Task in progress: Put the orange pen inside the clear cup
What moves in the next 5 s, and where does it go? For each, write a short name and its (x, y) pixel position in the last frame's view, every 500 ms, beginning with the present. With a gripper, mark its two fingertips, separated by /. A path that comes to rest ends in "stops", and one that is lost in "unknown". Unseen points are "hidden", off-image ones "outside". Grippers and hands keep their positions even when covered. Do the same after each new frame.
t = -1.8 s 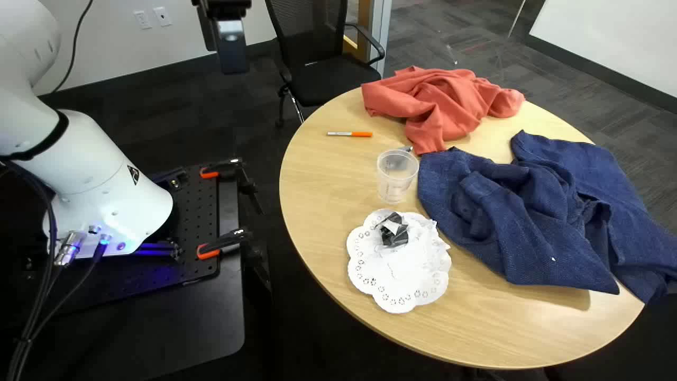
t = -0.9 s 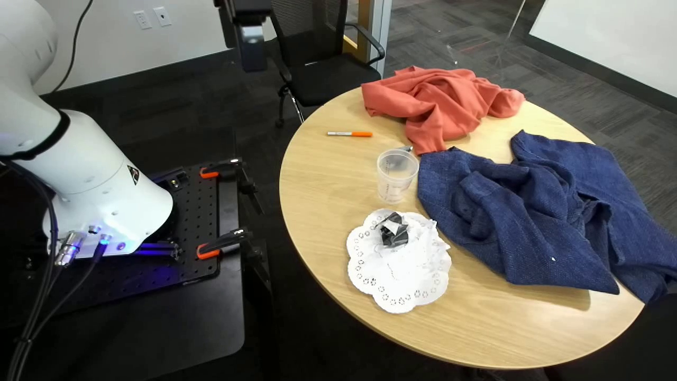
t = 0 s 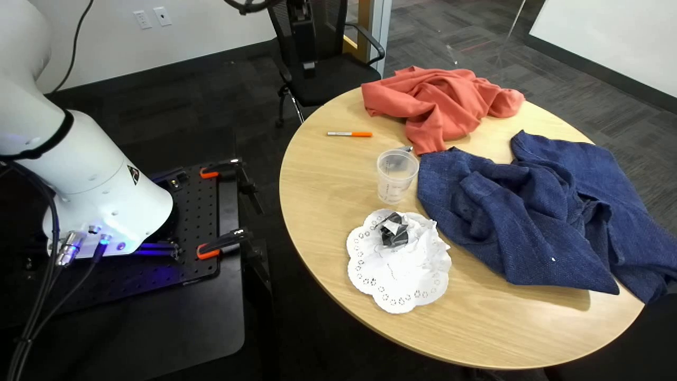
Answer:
gripper: (313, 77)/(306, 48) (311, 82)/(304, 57) (314, 81)/(307, 55) (324, 87)/(320, 61) (329, 101)/(327, 77) (342, 111)/(343, 89) (351, 121)/(353, 100) (354, 129)/(356, 110) (357, 134)/(359, 115) (357, 140)/(359, 121) (357, 143)/(359, 125)

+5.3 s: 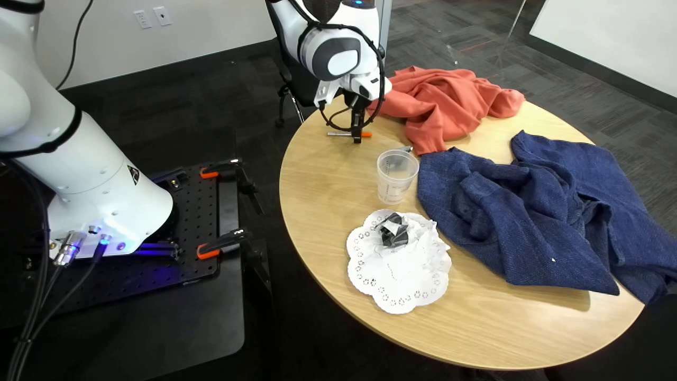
orange-capped pen: (349, 134) (351, 131) (359, 111) (375, 89) (393, 82) (411, 75) (417, 85) (417, 97) (417, 104) (419, 112) (423, 117)
gripper: (358, 141)/(359, 132) (359, 138)/(359, 135) (367, 113)/(368, 110) (386, 90)/(387, 86) (408, 76)/(409, 72) (424, 72)/(425, 68) (428, 84)/(430, 80) (418, 100)/(421, 96) (418, 101)/(421, 97) (427, 112)/(430, 108) (426, 116)/(429, 112)

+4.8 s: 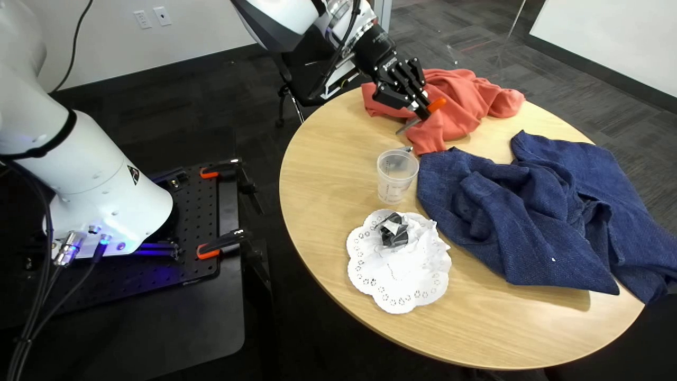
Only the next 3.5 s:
orange-capped pen: (422, 116) (425, 118) (424, 127) (418, 137) (412, 147) (407, 157) (404, 167) (400, 177)
gripper: (426, 116)/(429, 112) (428, 116)/(432, 113) (427, 125)/(431, 122) (424, 135)/(427, 133) (415, 144)/(419, 141) (411, 156)/(414, 154) (406, 163)/(413, 158) (394, 155)/(417, 142)

